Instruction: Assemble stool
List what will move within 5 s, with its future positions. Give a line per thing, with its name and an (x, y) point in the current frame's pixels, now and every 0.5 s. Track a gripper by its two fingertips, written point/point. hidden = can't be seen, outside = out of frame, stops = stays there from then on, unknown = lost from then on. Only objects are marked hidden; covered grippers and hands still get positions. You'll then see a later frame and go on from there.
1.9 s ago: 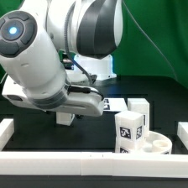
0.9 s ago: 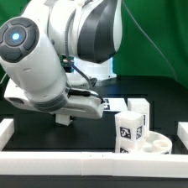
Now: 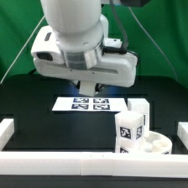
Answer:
white tagged stool leg: (88, 87) (93, 82) (103, 76) (114, 76) (131, 74) (160, 74) (171, 79) (173, 91) (172, 96) (171, 97) (170, 99)
gripper: (80, 88)/(94, 90) (84, 86)/(99, 87) (95, 76)/(111, 76) (111, 69)/(129, 69) (120, 68)/(138, 68) (150, 65)/(168, 64) (161, 70)/(180, 69) (167, 86)/(185, 87) (169, 88)/(186, 89) (162, 88)/(180, 90) (165, 90)/(182, 92)

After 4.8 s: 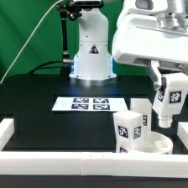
white tagged stool leg: (171, 98) (170, 102) (169, 106) (170, 111) (171, 115) (172, 116) (170, 115) (169, 117) (169, 118) (169, 118) (169, 120)
gripper: (165, 89)/(183, 92) (164, 93)/(181, 95) (163, 95)/(180, 98) (167, 101)/(183, 103) (166, 104)/(182, 107) (168, 106)/(184, 108) (166, 106)/(182, 108) (165, 107)/(181, 110) (165, 109)/(181, 111) (163, 108)/(179, 111) (165, 110)/(182, 113)

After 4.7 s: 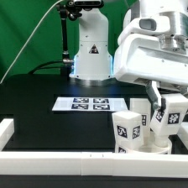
white tagged stool leg: (169, 118) (169, 121) (166, 123) (164, 125) stops
white tagged stool leg: (140, 118) (139, 118) (133, 116) (131, 116) stops
round white stool seat: (144, 146) (143, 146) (141, 145) (139, 144) stops
gripper: (164, 109)/(180, 111) (165, 112)/(181, 114) (161, 115)/(177, 117) (158, 116)/(177, 119) (156, 108)/(186, 112) (153, 92)/(186, 94) (151, 94)/(185, 96) (159, 96)/outside (161, 99)/outside (161, 101)/(180, 97) (161, 102)/(167, 96)

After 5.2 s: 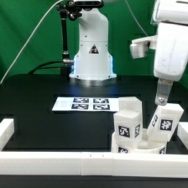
white tagged stool leg: (164, 125) (164, 125) (164, 125) (162, 125) (156, 124) (148, 124) (142, 124) (140, 125) (140, 125) stops
white tagged stool leg: (128, 130) (128, 130) (128, 130) (127, 131) (118, 126) (112, 122) (110, 119) (111, 118) (112, 119) (114, 119) (115, 120)
white tagged stool leg: (131, 116) (131, 116) (131, 117) (129, 117) (130, 115) (135, 114) (140, 113) (143, 114) (144, 115) (146, 116) (148, 116)
round white stool seat: (139, 144) (139, 144) (139, 145) (138, 145) (132, 143) (129, 141) (129, 139) (130, 139) (131, 140) (133, 141) (134, 141)
gripper: (161, 102)/(162, 96) (167, 110)/(159, 101) (164, 113)/(158, 105) (159, 112)/(157, 107) (150, 110)/(156, 107) (144, 108)/(157, 108) (134, 107)/(151, 109) (130, 108)/(149, 110) (133, 108)/(149, 112) (140, 109)/(149, 114) (147, 109)/(150, 115)

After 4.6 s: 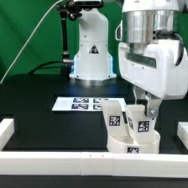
white tagged stool leg: (141, 126) (141, 126) (143, 126) (146, 127) stops
white tagged stool leg: (114, 120) (115, 120) (117, 121) (119, 122) stops
round white stool seat: (133, 141) (134, 141) (136, 142) (138, 143) stops
gripper: (142, 109)/(150, 114) (148, 110)/(150, 115) (156, 112)/(149, 115) (164, 103)/(155, 108) (159, 99)/(163, 104) (161, 93)/(186, 99) (149, 97)/(185, 99) (143, 99)/(183, 98) (140, 101)/(176, 98) (140, 107)/(168, 102) (136, 114)/(162, 109)

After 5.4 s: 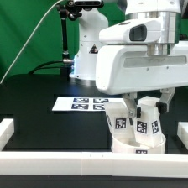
white tagged stool leg: (146, 127) (145, 127) (143, 127) (143, 127) (143, 127) (141, 129) (140, 130) stops
white tagged stool leg: (119, 122) (117, 122) (115, 121) (115, 121) (115, 120) (119, 119) (124, 117) (128, 116) stops
white tagged stool leg: (149, 116) (148, 116) (148, 116) (149, 116) (153, 117) (158, 120) (162, 123) (166, 125) stops
round white stool seat: (138, 143) (137, 142) (135, 142) (136, 142) (136, 142) (138, 143) (140, 144) (142, 145) stops
gripper: (135, 117)/(161, 112) (140, 115)/(157, 113) (133, 115)/(153, 115) (135, 113)/(153, 115) (135, 113)/(149, 116) (136, 114)/(141, 117) (141, 114)/(137, 118) (144, 103)/(142, 113) (140, 99)/(151, 107) (141, 101)/(177, 106) (136, 103)/(175, 104)

